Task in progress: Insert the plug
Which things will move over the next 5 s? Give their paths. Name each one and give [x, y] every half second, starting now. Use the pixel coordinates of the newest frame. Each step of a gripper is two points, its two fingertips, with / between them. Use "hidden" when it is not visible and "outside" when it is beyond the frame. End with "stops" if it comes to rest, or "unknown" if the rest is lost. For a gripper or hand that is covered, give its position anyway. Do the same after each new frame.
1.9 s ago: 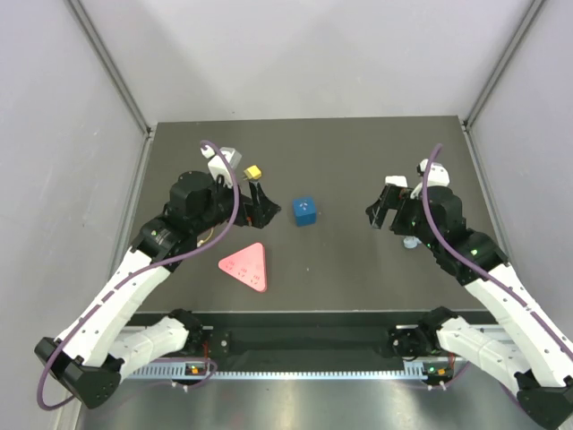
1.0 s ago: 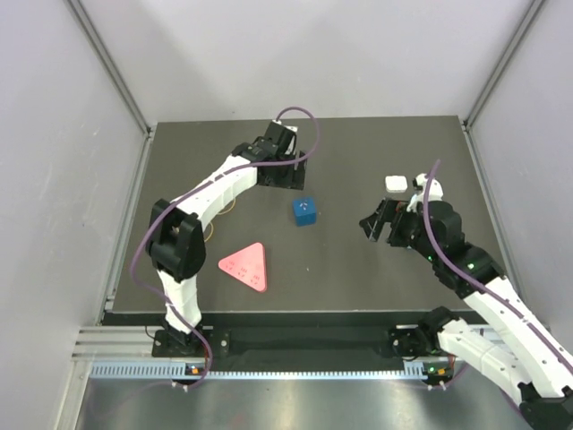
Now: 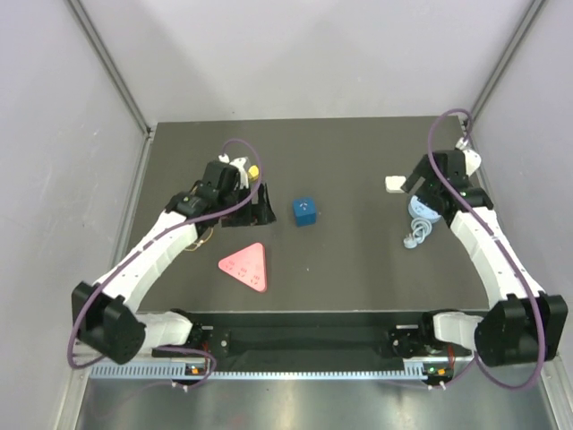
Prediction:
blue cube adapter: [304, 211] [304, 211] [304, 211] [304, 211] [308, 213] [307, 218] [300, 227] [302, 228] [309, 203] [308, 192] [308, 192]
robot's left gripper: [248, 221]/[274, 219] [243, 214]/[269, 210] [238, 201]/[262, 195] [235, 217]/[255, 208] [234, 220]/[253, 212] [253, 221]/[272, 212] [284, 228]/[299, 218] [294, 232]/[302, 222] [304, 211]/[301, 195] [305, 203]/[298, 188] [305, 203]/[298, 188]
robot's right gripper: [408, 187]/[436, 204] [345, 194]/[373, 197] [301, 205]/[327, 200] [294, 208]/[319, 199] [297, 210]/[314, 205] [307, 225]/[322, 214] [293, 231]/[305, 216] [293, 234]/[306, 218] [294, 224]/[314, 201] [296, 207]/[311, 190] [296, 206]/[309, 188]

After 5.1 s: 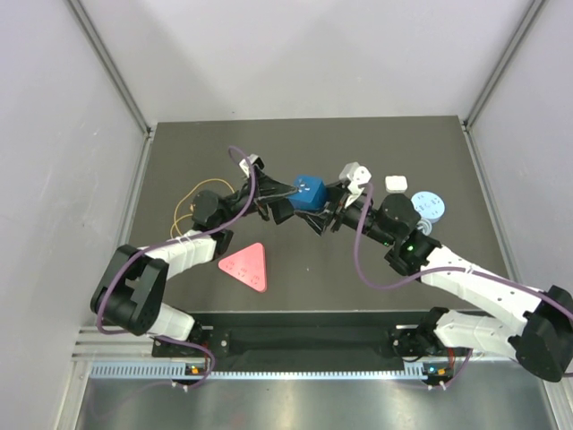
blue cube adapter: [308, 193] [315, 193] [319, 205] [319, 209] [317, 213] [316, 216] [323, 219] [334, 215] [336, 201] [335, 199] [332, 195]
robot's left gripper: [305, 204]/[298, 189] [306, 215]/[302, 197] [291, 197]/[303, 189] [286, 211]/[306, 210] [294, 212]/[315, 211] [304, 216]/[319, 216] [312, 221]/[325, 215] [325, 218]/[330, 202] [328, 209]/[328, 191] [328, 211]/[324, 191] [326, 206]/[320, 188]
robot's right gripper: [297, 207]/[310, 189] [304, 206]/[317, 189] [310, 221]/[323, 204] [310, 224]/[322, 208] [308, 227]/[321, 210] [306, 230]/[318, 215] [313, 232]/[326, 218] [321, 214]/[341, 192] [324, 210]/[337, 194] [325, 212]/[337, 194] [324, 208]/[338, 186]

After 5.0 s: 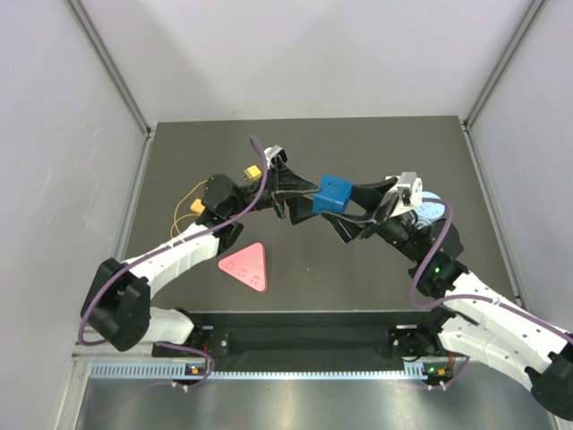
blue cube adapter: [332, 194] [332, 195] [341, 199] [350, 205] [353, 210] [346, 212] [336, 213] [302, 223] [278, 238] [278, 241] [278, 246]
pink triangular power strip: [247, 266] [247, 266] [247, 266] [247, 266] [248, 267] [251, 259] [254, 248] [257, 248] [261, 250] stops
robot's left gripper: [326, 207]/[321, 188] [326, 209]/[322, 190] [302, 217]/[305, 196] [241, 264]/[241, 264] [243, 295]/[243, 295] [279, 264]/[279, 264] [243, 221]/[243, 221] [234, 244]/[234, 244] [219, 236]/[223, 232] [211, 238]/[229, 223] [210, 239]/[228, 224]
robot's right gripper: [323, 208]/[338, 185] [324, 206]/[335, 189] [332, 208]/[344, 194] [343, 213]/[357, 204] [343, 216]/[358, 207] [347, 217]/[361, 208] [331, 217]/[348, 211] [280, 229]/[297, 221] [271, 244]/[288, 236] [268, 246]/[284, 238] [272, 249]/[288, 241]

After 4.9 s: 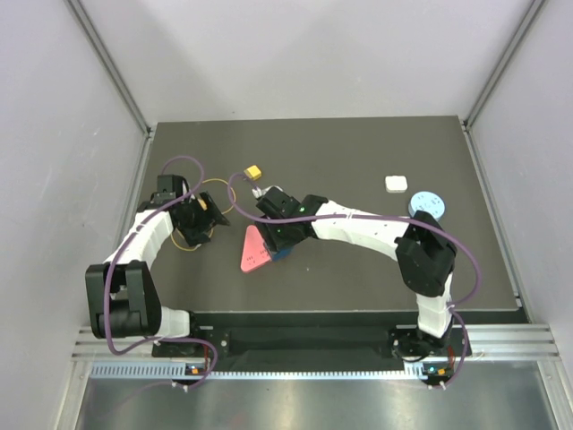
blue cube adapter: [278, 246] [278, 245] [279, 243] [281, 242] [282, 242] [283, 239] [283, 239] [284, 239] [282, 238] [277, 236] [270, 232]
pink triangular power strip: [261, 250] [261, 249] [261, 248] [263, 247] [263, 247] [263, 247] [264, 247] [264, 247] [263, 245] [259, 242] [251, 239]
robot's left gripper: [210, 239]/[228, 224] [209, 238]/[227, 223] [209, 238]/[228, 223] [209, 238]/[228, 223] [209, 239]/[228, 224] [209, 239]/[228, 224] [209, 239]/[228, 224] [209, 239]/[228, 224] [209, 239]/[228, 224] [206, 239]/[225, 224] [186, 236]/[200, 216]
robot's right gripper: [273, 250]/[288, 242] [272, 248]/[288, 239] [273, 246]/[289, 238] [275, 245]/[290, 236] [278, 246]/[293, 236] [278, 243]/[293, 233] [276, 244]/[292, 234] [278, 243]/[294, 233] [278, 243]/[293, 234] [271, 241]/[286, 231] [264, 238]/[279, 227]

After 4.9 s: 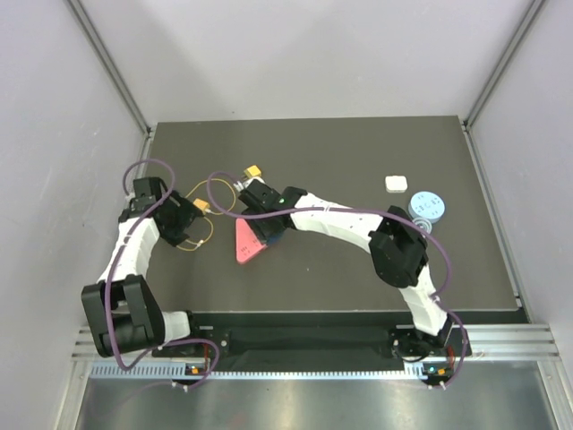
blue cube adapter: [271, 232] [261, 229] [269, 225] [299, 215] [310, 213] stops
pink triangular power strip: [252, 239] [245, 237] [252, 232] [281, 219] [290, 217] stops
yellow charger plug with cable: [201, 206] [199, 207] [199, 207] [200, 206] [200, 207] [200, 208] [204, 209] [235, 225] [254, 223] [265, 227] [268, 230]
robot's left gripper: [188, 236]/[202, 216] [183, 232]/[192, 215] [190, 234]/[200, 217] [197, 232]/[210, 214] [191, 220]/[206, 203] [187, 216]/[203, 202] [200, 214]/[211, 207] [234, 227]/[247, 224] [248, 225]/[261, 227] [260, 232]/[271, 237] [263, 234]/[273, 239]
robot's right gripper: [265, 238]/[279, 228] [257, 236]/[271, 225] [264, 230]/[277, 220] [300, 218]/[316, 211] [301, 223]/[326, 212] [315, 213]/[342, 203] [314, 222]/[339, 211] [314, 227]/[338, 217] [304, 213]/[320, 210] [282, 214]/[291, 213] [268, 222]/[277, 220]

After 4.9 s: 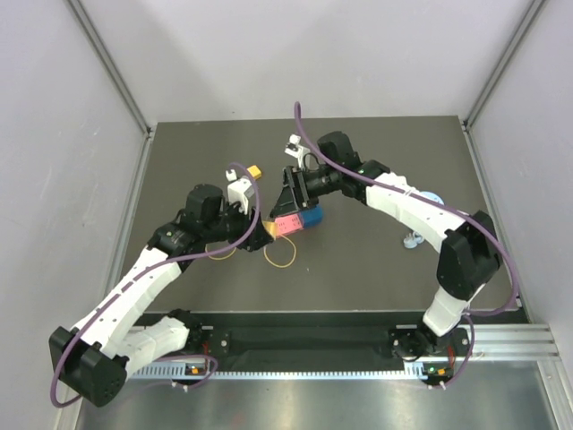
yellow charger plug with cable: [268, 229] [271, 229] [281, 201] [290, 187] [293, 186] [295, 185] [292, 180] [276, 188] [265, 205] [273, 213] [276, 217]
robot's left gripper: [262, 234]/[272, 239] [264, 232]/[275, 238] [262, 221]/[283, 225] [280, 195]/[289, 192] [285, 188]/[288, 186] [288, 189]/[290, 186] [288, 188]/[291, 186] [260, 183]/[268, 185] [262, 204]/[268, 211] [274, 214]/[277, 222] [278, 213]/[280, 221]
robot's right gripper: [271, 217]/[279, 215] [271, 226]/[275, 225] [281, 210]/[282, 210] [297, 187]/[296, 187] [300, 185]/[299, 185] [301, 185]/[300, 185] [300, 186]/[298, 186] [325, 203]/[325, 205] [342, 210]/[355, 208] [360, 210]/[378, 211] [366, 210]/[386, 212]

